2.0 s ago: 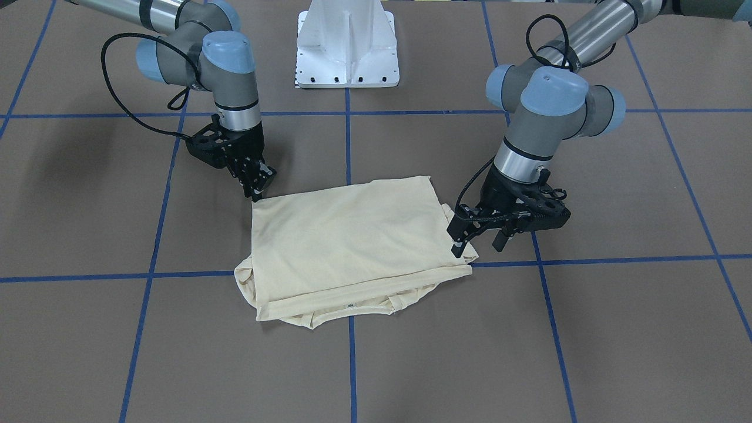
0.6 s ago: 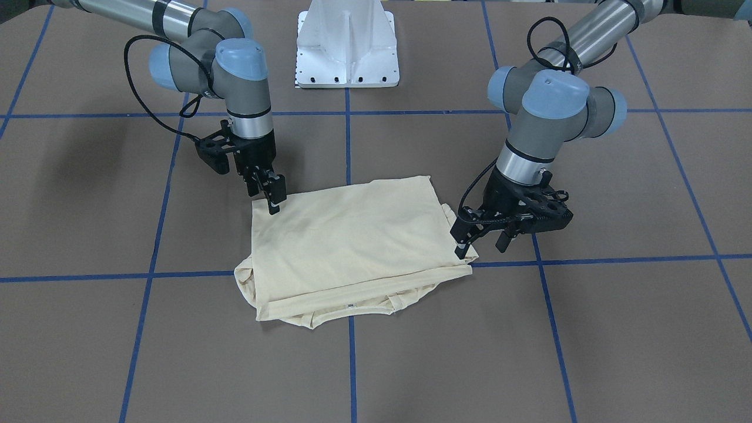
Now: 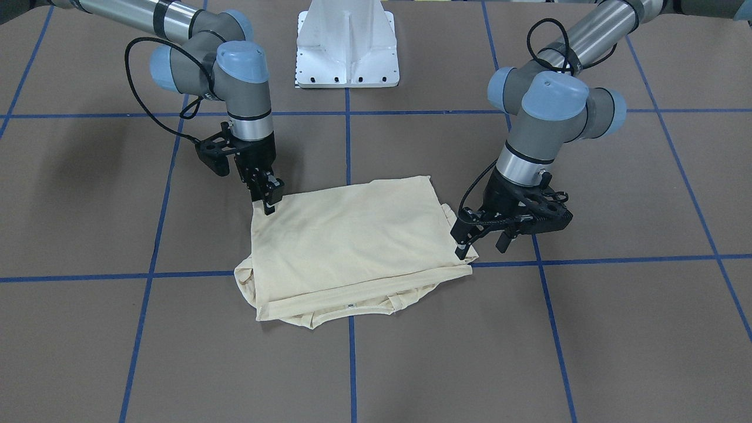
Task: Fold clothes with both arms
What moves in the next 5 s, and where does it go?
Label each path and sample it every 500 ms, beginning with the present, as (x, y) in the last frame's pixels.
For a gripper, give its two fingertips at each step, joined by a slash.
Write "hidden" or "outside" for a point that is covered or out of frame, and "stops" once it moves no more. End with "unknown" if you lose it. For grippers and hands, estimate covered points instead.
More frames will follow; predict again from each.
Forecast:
cream folded shirt: (351, 250) (351, 249) (340, 217) (327, 184) (323, 174) stops
robot's left gripper: (498, 251)/(460, 257) (498, 251)/(460, 257) (493, 249)/(455, 254) (461, 216)/(424, 215) (441, 173)/(405, 168) (432, 128)/(397, 127) (439, 127)/(405, 129) (436, 129)/(404, 132) (428, 135)/(402, 140) (425, 142)/(402, 147) (425, 152)/(404, 158)
robot's right gripper: (270, 214)/(257, 203) (263, 208)/(262, 207) (270, 154)/(269, 154) (278, 82)/(276, 81) (271, 82)/(246, 71) (278, 120)/(243, 107) (265, 166)/(228, 156) (247, 181)/(207, 172) (239, 187)/(198, 177) stops

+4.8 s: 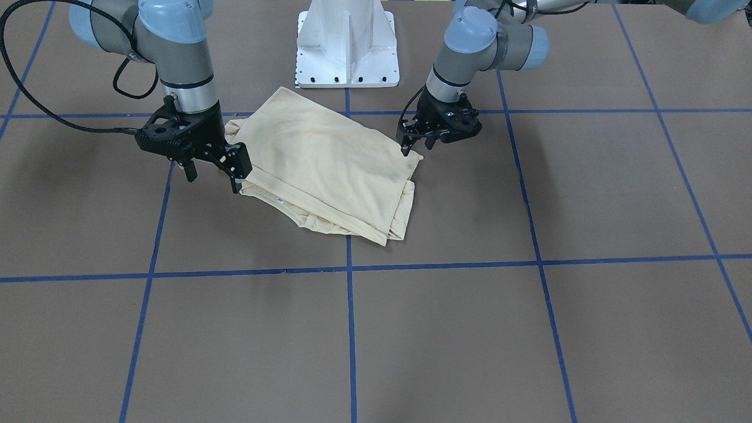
cream folded shirt: (321, 168) (321, 168) (321, 168) (321, 168) (329, 177) (339, 186) (351, 200) (367, 222) (372, 229) stops
robot's left gripper: (426, 148)/(404, 154) (423, 155)/(402, 160) (420, 158)/(403, 163) (413, 165)/(412, 165) (416, 169)/(416, 169) (430, 189)/(430, 189) (443, 256)/(443, 256) (460, 311)/(444, 314) (488, 268)/(450, 269) (499, 246)/(461, 244) (506, 239)/(469, 237)
robot's right gripper: (237, 192)/(196, 181) (236, 193)/(195, 183) (235, 195)/(194, 184) (234, 196)/(193, 184) (233, 196)/(192, 184) (232, 196)/(191, 185) (229, 196)/(188, 185) (233, 194)/(193, 182) (286, 170)/(255, 155) (333, 133)/(308, 119) (333, 133)/(317, 116)

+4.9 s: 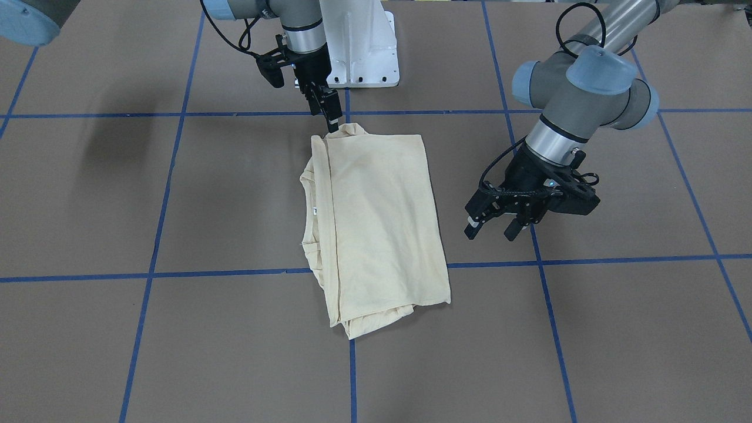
robot's left gripper: (505, 239)/(469, 237) (508, 239)/(472, 238) (509, 239)/(473, 238) (510, 239)/(473, 238) (510, 239)/(474, 238) (510, 239)/(474, 238) (508, 238)/(472, 238) (507, 238)/(472, 238) (507, 238)/(472, 238) (492, 231)/(460, 233) (437, 179)/(409, 181)
robot's right gripper: (334, 132)/(316, 116) (333, 140)/(321, 125) (327, 145)/(317, 131) (327, 146)/(318, 133) (328, 150)/(319, 137) (330, 150)/(320, 136) (328, 149)/(318, 135) (326, 146)/(322, 141) (328, 142)/(327, 142) (321, 139)/(320, 138) (312, 134)/(312, 133)

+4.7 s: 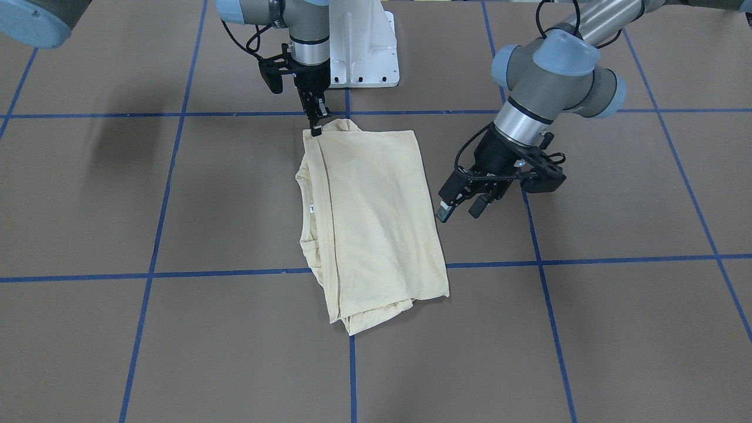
cream folded shirt: (369, 224) (368, 223) (366, 221) (365, 220) (365, 220) (365, 220) (365, 220) (365, 220) (365, 219) (365, 212) (363, 196)
robot's left gripper: (472, 218)/(442, 221) (423, 159)/(397, 162) (413, 127)/(389, 130) (413, 116)/(389, 124) (410, 112)/(387, 121) (406, 112)/(389, 125) (404, 112)/(391, 127) (406, 119)/(395, 133) (403, 127)/(398, 133) (400, 126)/(399, 126) (388, 89)/(387, 89)
robot's right gripper: (316, 136)/(316, 135) (311, 133)/(311, 133) (311, 133)/(310, 132) (311, 132)/(310, 132) (311, 132)/(311, 132) (311, 132)/(311, 132) (311, 132)/(310, 132) (311, 132)/(310, 132) (309, 132)/(309, 132) (309, 132)/(309, 132) (305, 111)/(305, 110)

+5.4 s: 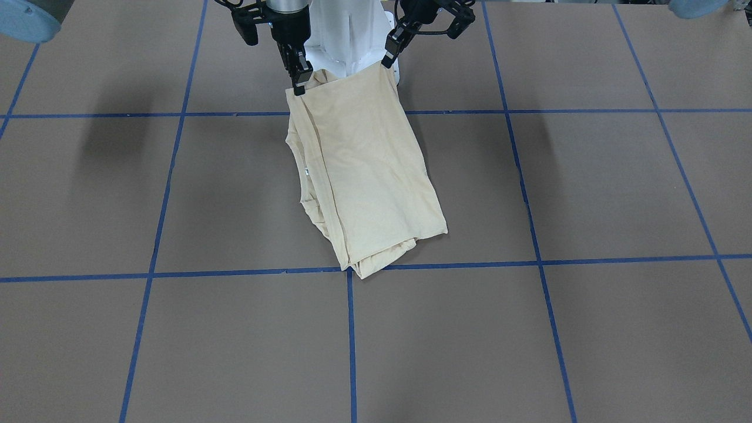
cream folded shirt: (362, 173) (366, 184) (372, 197) (383, 217) (390, 232) (397, 243) (400, 247) (404, 251) stops
robot's left gripper: (385, 67)/(385, 67) (397, 83)/(397, 84) (417, 132)/(416, 132) (434, 205)/(433, 206) (452, 237)/(452, 238) (461, 247)/(460, 247) (474, 263)/(473, 264) (497, 278)/(494, 283) (512, 268)/(506, 272) (566, 197)/(537, 195) (669, 167)/(626, 154)
robot's right gripper: (300, 96)/(300, 95) (303, 116)/(303, 116) (328, 168)/(327, 167) (344, 229)/(344, 228) (345, 255)/(345, 254) (354, 274)/(354, 274) (361, 289)/(355, 281) (357, 307)/(343, 287) (310, 302)/(286, 273) (184, 261)/(142, 243) (21, 230)/outside

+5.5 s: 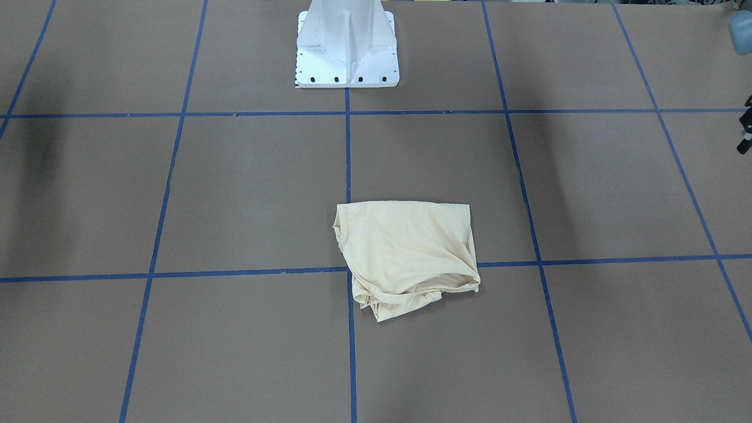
robot's left gripper: outside/(742, 154) outside outside/(750, 135) outside/(745, 124) outside/(745, 121) outside outside outside outside outside outside

